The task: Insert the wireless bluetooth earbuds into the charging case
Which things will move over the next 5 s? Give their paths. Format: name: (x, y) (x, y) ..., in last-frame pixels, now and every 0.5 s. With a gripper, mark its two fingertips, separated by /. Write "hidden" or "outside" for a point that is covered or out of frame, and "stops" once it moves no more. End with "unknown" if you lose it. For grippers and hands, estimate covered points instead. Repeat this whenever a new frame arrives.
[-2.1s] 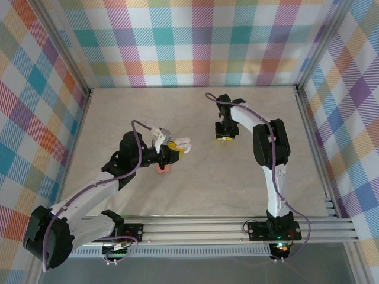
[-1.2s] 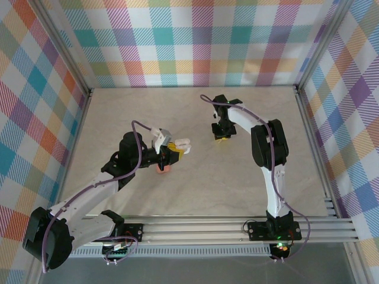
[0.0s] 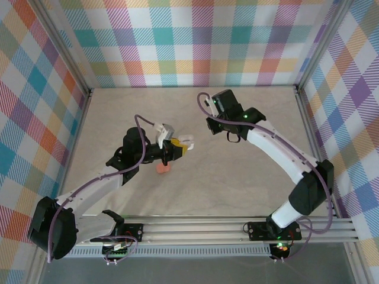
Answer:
white charging case: (186, 143) (191, 139) (193, 135) (193, 133) (192, 134) (192, 136) (191, 138) (190, 140) (188, 143) stops
robot's left gripper: (185, 145)/(186, 147) (193, 139)/(194, 141) (194, 137)/(196, 140) (193, 135)/(194, 138) (192, 136)/(193, 138) (192, 138)/(194, 140) (191, 141)/(193, 143) (191, 142)/(193, 145) (190, 145)/(191, 148) stops
robot's right gripper: (212, 121)/(214, 120) (204, 120)/(207, 118) (200, 124)/(202, 122) (199, 128)/(201, 126) (199, 131)/(201, 128) (197, 134)/(199, 131) (199, 137)/(200, 133) (198, 138)/(199, 135) (198, 142)/(200, 139) (197, 145)/(198, 140) (196, 146)/(198, 140)

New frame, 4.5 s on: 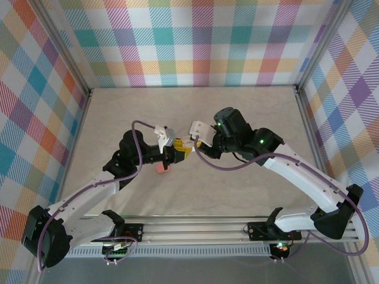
white charging case: (187, 144) (186, 143) (186, 143) (185, 143) (182, 142) (178, 141) (174, 144) (168, 144) stops
robot's left gripper: (189, 146)/(190, 149) (189, 147)/(190, 150) (188, 147)/(190, 150) (187, 145)/(188, 149) (184, 143)/(186, 146) (178, 144)/(180, 148) (172, 147)/(175, 150) (167, 148)/(169, 150) stops
robot's right gripper: (197, 145)/(198, 140) (196, 146)/(198, 140) (195, 146)/(197, 140) (194, 150)/(197, 142) (197, 140)/(201, 132) (200, 124)/(206, 120) (188, 117)/(197, 116) (169, 129)/(178, 128) (164, 132)/(173, 130) stops

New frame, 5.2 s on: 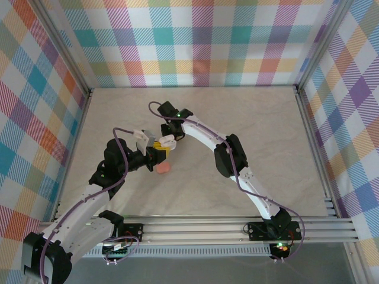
white charging case: (168, 143) (167, 144) (167, 144) (166, 144) (166, 144) (166, 144) (166, 144) (166, 144) (169, 143) (177, 142) (182, 138)
robot's left gripper: (166, 146)/(168, 148) (166, 146)/(168, 148) (166, 146)/(168, 149) (165, 146)/(168, 148) (165, 146)/(168, 148) (165, 146)/(167, 148) (165, 146)/(167, 148) (165, 146)/(167, 148) (167, 146)/(169, 148) (178, 146)/(180, 148) (182, 141)/(185, 144)
robot's right gripper: (166, 135)/(173, 133) (168, 136)/(174, 134) (172, 137)/(176, 136) (171, 138)/(176, 136) (167, 134)/(175, 131) (169, 137)/(176, 135) (170, 137)/(175, 135) (173, 136)/(177, 135) (186, 135)/(190, 134) (192, 123)/(197, 122) (198, 124)/(203, 124)

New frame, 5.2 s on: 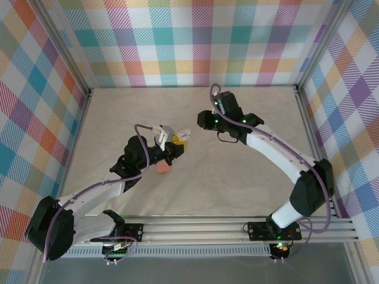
white charging case: (184, 136) (188, 132) (190, 128) hidden hidden hidden hidden hidden (176, 137) stops
robot's left gripper: (184, 140)/(186, 142) (190, 135)/(192, 137) (193, 131)/(195, 133) (192, 126)/(194, 128) (191, 126)/(194, 127) (188, 130)/(191, 131) (177, 138)/(180, 139) (175, 140)/(178, 141) (176, 141)/(179, 143) stops
robot's right gripper: (199, 119)/(204, 120) (193, 113)/(198, 113) (186, 115)/(190, 115) (187, 118)/(191, 118) (186, 117)/(190, 117) (188, 117)/(193, 118) (216, 130)/(221, 132) (211, 156)/(216, 159) (209, 157)/(218, 163) (211, 144)/(219, 146) (210, 155)/(218, 156)

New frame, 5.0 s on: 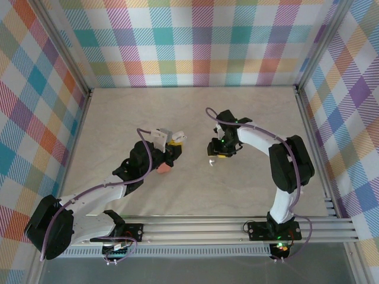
white charging case: (178, 138) (179, 138) (179, 138) (178, 137) (178, 137) (178, 137) (179, 137) (180, 136) (188, 128) (195, 125) (195, 123)
white earbud: (211, 162) (211, 162) (211, 162) (211, 162) (211, 163) (211, 163) (211, 161) (209, 150) hidden hidden hidden
robot's left gripper: (178, 142)/(181, 143) (178, 142)/(181, 143) (178, 142)/(181, 143) (178, 141)/(181, 143) (178, 141)/(181, 143) (178, 141)/(181, 143) (178, 141)/(181, 143) (180, 140)/(183, 142) (188, 133)/(191, 135) (198, 130)/(201, 132) (199, 127)/(202, 130)
robot's right gripper: (210, 155)/(218, 156) (207, 158)/(215, 158) (207, 161)/(215, 160) (207, 161)/(214, 161) (208, 161)/(214, 160) (209, 161)/(213, 161) (210, 161)/(213, 161) (209, 146)/(212, 146) (209, 123)/(213, 124) (199, 118)/(202, 119) (195, 120)/(199, 120)

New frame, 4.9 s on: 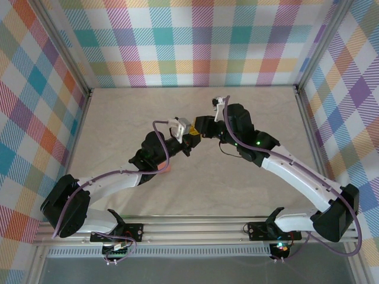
robot's right gripper: (195, 120)/(199, 120) (195, 121)/(198, 120) (193, 121)/(197, 121) (191, 121)/(195, 121) (190, 123)/(195, 122) (191, 123)/(196, 123) (192, 124)/(196, 125) (192, 125)/(197, 126) (192, 126)/(198, 127) (194, 125)/(201, 125) (206, 106)/(217, 105)

